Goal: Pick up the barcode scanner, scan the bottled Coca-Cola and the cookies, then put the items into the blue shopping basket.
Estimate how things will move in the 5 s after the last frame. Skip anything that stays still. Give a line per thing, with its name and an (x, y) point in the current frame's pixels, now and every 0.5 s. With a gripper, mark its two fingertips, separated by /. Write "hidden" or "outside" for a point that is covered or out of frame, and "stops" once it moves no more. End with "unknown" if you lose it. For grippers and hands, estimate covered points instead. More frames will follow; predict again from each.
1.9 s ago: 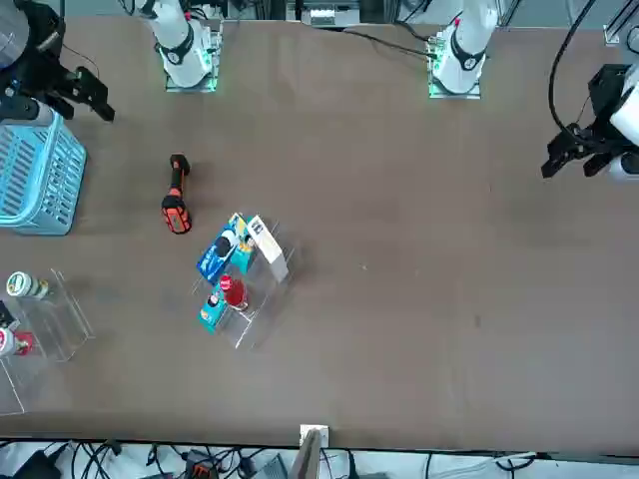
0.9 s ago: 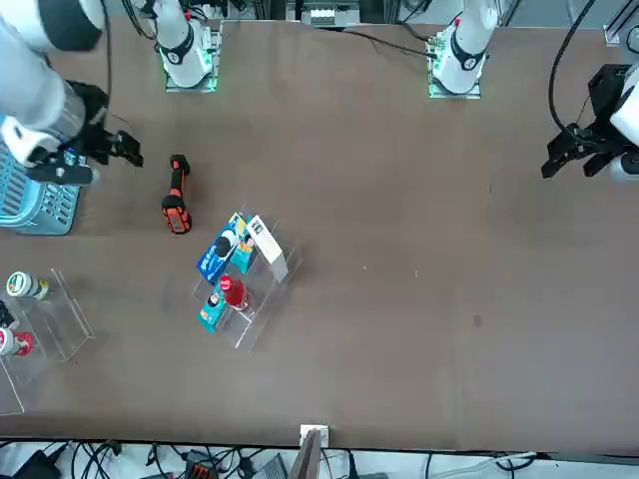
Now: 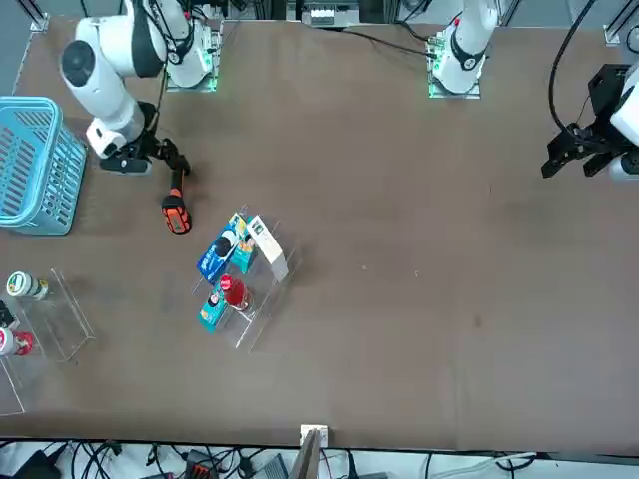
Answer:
orange and black barcode scanner: (177, 196) (177, 196) (177, 196) (177, 196) (170, 193) (163, 191) (157, 189) (164, 187) (177, 195) (183, 202) (186, 208)
left gripper: (187, 173)/(163, 172) (189, 181)/(167, 181) (189, 192)/(168, 191) (186, 193)/(173, 193) (180, 189)/(167, 189) (175, 185)/(161, 185) (170, 182)/(156, 181) (177, 183)/(163, 180) (187, 191)/(176, 189) (192, 199)/(182, 198) (195, 205)/(185, 206)

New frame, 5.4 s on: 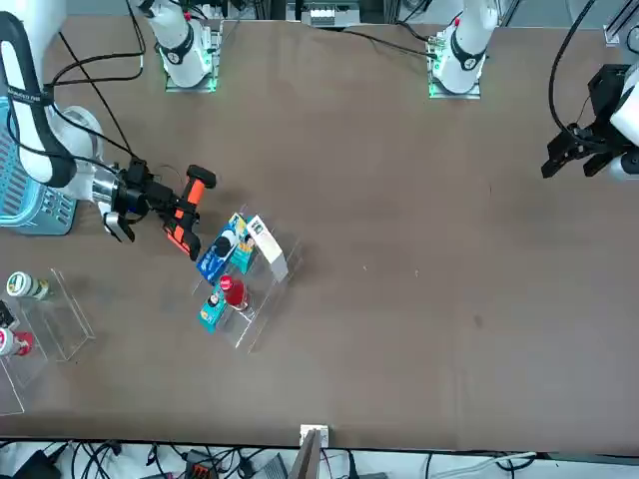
orange and black barcode scanner: (189, 213) (198, 217) (207, 222) (216, 227) (220, 229) (224, 230) (223, 230) (227, 228) (230, 215) (236, 204) (243, 195)
left gripper: (197, 211)/(188, 212) (205, 216)/(196, 216) (213, 220)/(204, 220) (221, 225)/(212, 225) (225, 227)/(216, 227) (229, 228)/(219, 228) (228, 228)/(218, 228) (232, 225)/(222, 226) (236, 212)/(226, 213) (242, 201)/(232, 202) (249, 191)/(239, 193)

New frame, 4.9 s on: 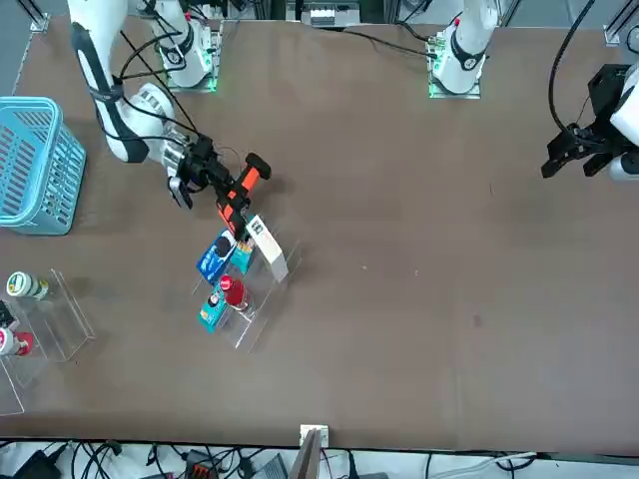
orange and black barcode scanner: (241, 197) (248, 192) (250, 191) (248, 192) (240, 194) (210, 197) (173, 199) (170, 202) (167, 205) stops
left gripper: (247, 193)/(237, 195) (254, 188)/(244, 190) (256, 187)/(246, 189) (254, 188)/(244, 190) (247, 190)/(237, 192) (217, 193)/(207, 195) (182, 195)/(172, 197) (179, 198)/(167, 199) (176, 201)/(163, 201) stops

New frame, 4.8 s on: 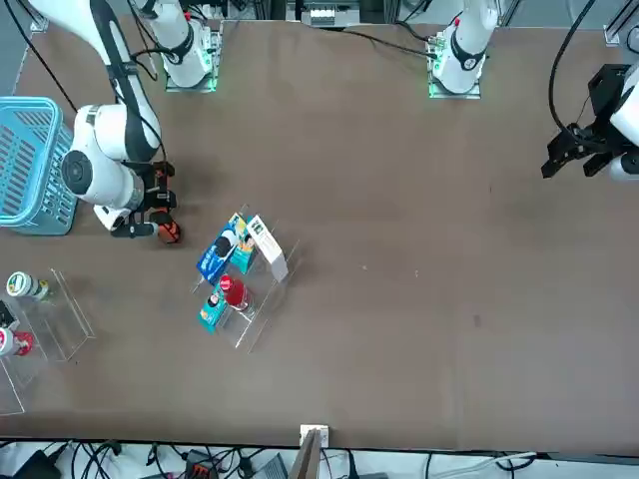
left gripper: (174, 200)/(160, 200) (174, 201)/(160, 201) (178, 204)/(153, 205) (171, 212)/(143, 213) (163, 221)/(133, 221) (173, 227)/(142, 229) (199, 229)/(172, 237) (227, 242)/(201, 255) (243, 255)/(219, 270) (246, 260)/(223, 275) (245, 264)/(222, 278)

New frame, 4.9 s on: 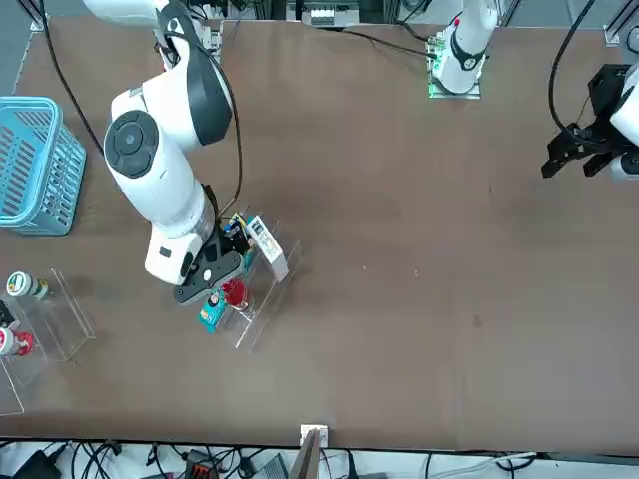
red Coca-Cola bottle: (234, 292) (234, 292) (234, 292) (234, 292) (234, 292) (219, 278) (155, 247) (82, 215) (35, 191) (15, 174) (9, 170)
left gripper: (246, 262)/(223, 276) (243, 270)/(221, 283) (240, 276)/(220, 288) (235, 279)/(222, 287) (234, 279)/(223, 286) (217, 265)/(205, 272) (145, 234)/(134, 242) (63, 201)/(54, 212) (17, 185)/(9, 197) outside outside

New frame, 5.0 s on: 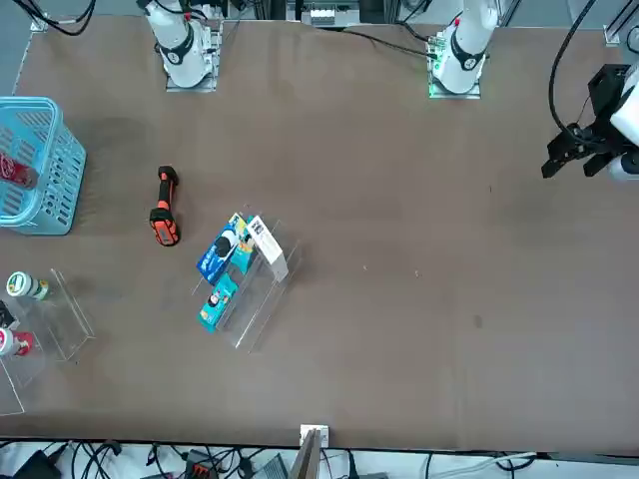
red Coca-Cola bottle: (9, 170) (4, 165) (8, 173) (12, 178) (14, 180) (16, 182) (17, 181) (22, 170) (22, 176) stops
left gripper: outside outside outside outside outside (13, 174)/(2, 184) (15, 173)/(6, 184) (15, 164)/(12, 176) (12, 164)/(8, 174) outside (56, 193)/(22, 229)

